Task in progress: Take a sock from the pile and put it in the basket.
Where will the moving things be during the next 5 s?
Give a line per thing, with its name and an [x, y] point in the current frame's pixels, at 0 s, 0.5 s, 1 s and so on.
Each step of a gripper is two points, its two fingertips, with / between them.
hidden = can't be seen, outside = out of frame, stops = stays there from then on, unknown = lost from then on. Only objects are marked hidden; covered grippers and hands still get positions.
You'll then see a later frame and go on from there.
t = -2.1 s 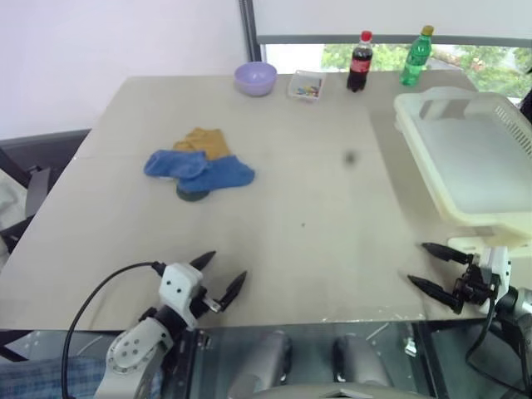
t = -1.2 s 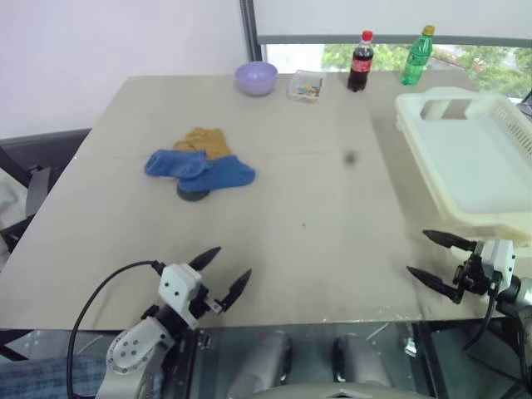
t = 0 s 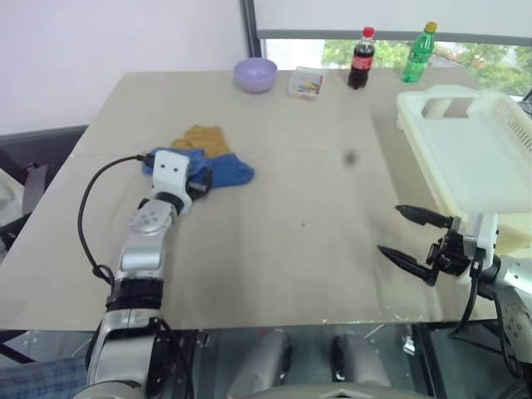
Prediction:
blue sock: [177, 164] [172, 162] [168, 164] [168, 164] [169, 165] [173, 163] [176, 161] [188, 162] [196, 172] [201, 173] [201, 173]
blue sock: [217, 174] [213, 172] [209, 173] [209, 174] [209, 175] [211, 173] [212, 171] [221, 175] [229, 194] [238, 195] [238, 195]
left gripper: [183, 166]/[209, 170] [185, 170]/[194, 172] [183, 170]/[209, 174] [186, 172]/[206, 175] [190, 173]/[198, 175] [192, 166]/[199, 167] [193, 158]/[199, 160] [194, 160]/[209, 165] [188, 178]/[219, 187] [205, 176]/[234, 185] [217, 179]/[231, 186]
right gripper: [395, 207]/[377, 246] [396, 210]/[377, 248] [397, 215]/[380, 253] [398, 218]/[380, 255] [398, 219]/[381, 257] [399, 221]/[382, 259] [400, 223]/[383, 261] stops

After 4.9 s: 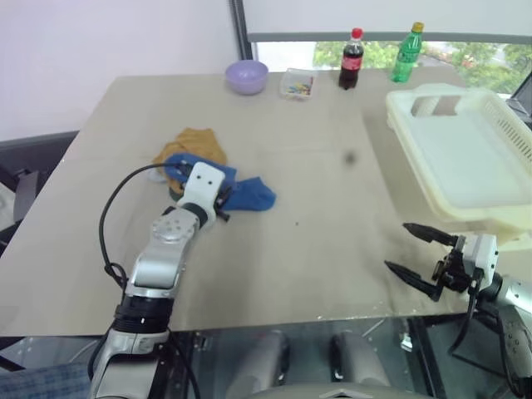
blue sock: [201, 173] [199, 173] [209, 173] [220, 172] [295, 188] [327, 205] [330, 209] [331, 213] [328, 212] [327, 218] [327, 254]
left gripper: [219, 182]/[230, 188] [210, 168]/[236, 180] [225, 169]/[242, 178] [243, 168]/[249, 172] [323, 195]/[328, 199] [353, 201]/[360, 206] [301, 168]/[311, 176] [291, 199]/[303, 210] [283, 220]/[293, 229] [285, 221]/[294, 230] [279, 236]/[286, 246]
right gripper: [402, 224]/[384, 262] [404, 228]/[386, 264] [404, 229]/[385, 265] [403, 230]/[384, 267] [404, 226]/[385, 262] [405, 219]/[382, 250] [388, 223]/[366, 250] [372, 228]/[350, 250] [363, 225]/[342, 242] [360, 239]/[356, 242] [368, 256]/[365, 267]

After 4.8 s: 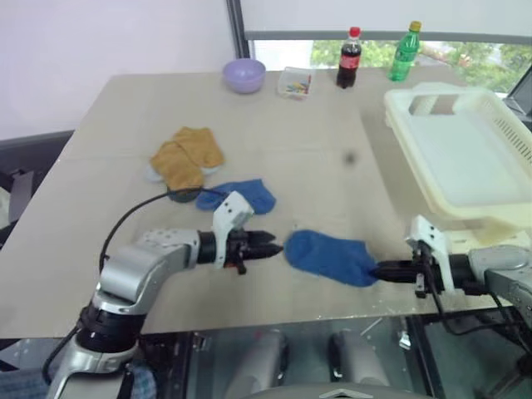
blue sock: [330, 258] [323, 248] stops
blue sock: [238, 195] [238, 195] [238, 195] [241, 195] [276, 193] [306, 193] [315, 195] [313, 195] [315, 196] [320, 185] [332, 240]
left gripper: [276, 237]/[283, 248] [283, 234]/[291, 244] [268, 209]/[275, 217] [264, 198]/[270, 202] [297, 196]/[302, 199] [318, 189]/[327, 196] [299, 180]/[315, 191] [269, 184]/[285, 193] [281, 189]/[289, 194] [293, 180]/[298, 182] [303, 233]/[308, 235]
right gripper: [373, 266]/[370, 273] [361, 242]/[357, 259] [377, 209]/[368, 232] [380, 192]/[369, 218] [379, 192]/[368, 217] [376, 197]/[363, 216] [363, 203]/[350, 211] [344, 201]/[340, 204] [346, 204]/[342, 207] [354, 193]/[350, 196] [373, 239]/[369, 243]

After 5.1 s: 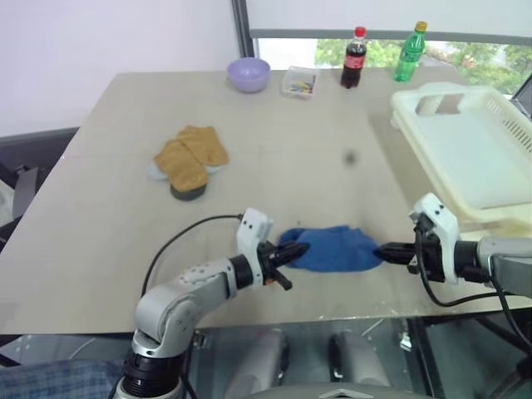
blue sock: [323, 248] [323, 248] [323, 248] [323, 248] [323, 248] [323, 248] [323, 248] [323, 248] [341, 247] [341, 249] [328, 249]
left gripper: [305, 244]/[310, 246] [298, 239]/[303, 242] [299, 241]/[304, 244] [300, 242]/[305, 245] [300, 243]/[305, 245] [300, 243]/[305, 246] [292, 239]/[310, 250] [301, 237]/[310, 240] [325, 228]/[329, 226] [332, 227]/[337, 222] [305, 218]/[310, 212]
right gripper: [377, 249]/[372, 253] [376, 248]/[372, 252] [379, 242]/[367, 254] [380, 238]/[370, 255] [381, 234]/[373, 255] [360, 231]/[351, 254] [344, 239]/[337, 263] stops

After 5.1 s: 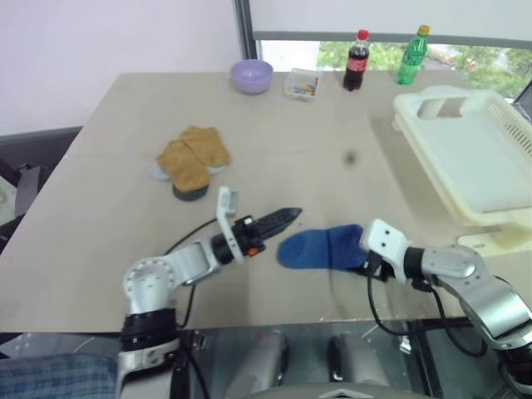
blue sock: [325, 249] [325, 249] [324, 248] [325, 245] [335, 245] [344, 245] [348, 247] [350, 248] [351, 248] [347, 249] [344, 247]
blue sock: [326, 248] [326, 248] [325, 247] [325, 244] [335, 244] [344, 244] [348, 245] [350, 247] [351, 247] [347, 248] [344, 246]
left gripper: [298, 216]/[303, 209] [288, 264]/[292, 263] [303, 264]/[308, 262] [298, 230]/[301, 227] [312, 225]/[315, 221] [337, 220]/[342, 213] [344, 223]/[350, 215] [346, 223]/[352, 216] [347, 223]/[352, 216] [345, 224]/[352, 215] [340, 228]/[341, 214]
right gripper: [342, 239]/[335, 264] [340, 239]/[333, 264] [339, 239]/[332, 263] [339, 239]/[332, 263] [338, 239]/[332, 263] [336, 238]/[330, 261] [351, 240]/[340, 276] [371, 225]/[355, 259] [365, 223]/[346, 250] [364, 239]/[347, 252] [348, 247]/[344, 250]

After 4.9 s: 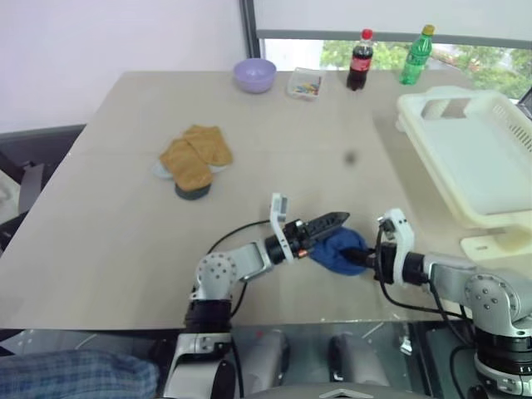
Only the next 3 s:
blue sock: [340, 251] [358, 228] [376, 189] [472, 131] [485, 161] [485, 162] [489, 163]
blue sock: [340, 250] [358, 227] [376, 188] [472, 131] [485, 160] [485, 161] [489, 162]
left gripper: [342, 227]/[350, 214] [337, 232]/[317, 210] [347, 230]/[327, 195] [378, 204]/[355, 167] [389, 198]/[364, 160] [343, 207]/[317, 179] [312, 217]/[285, 194]
right gripper: [344, 250]/[340, 254] [363, 230]/[359, 232] [382, 190]/[377, 193] [479, 133]/[476, 136] [489, 153]/[486, 158] [427, 161]/[411, 176] [383, 185]/[364, 205]

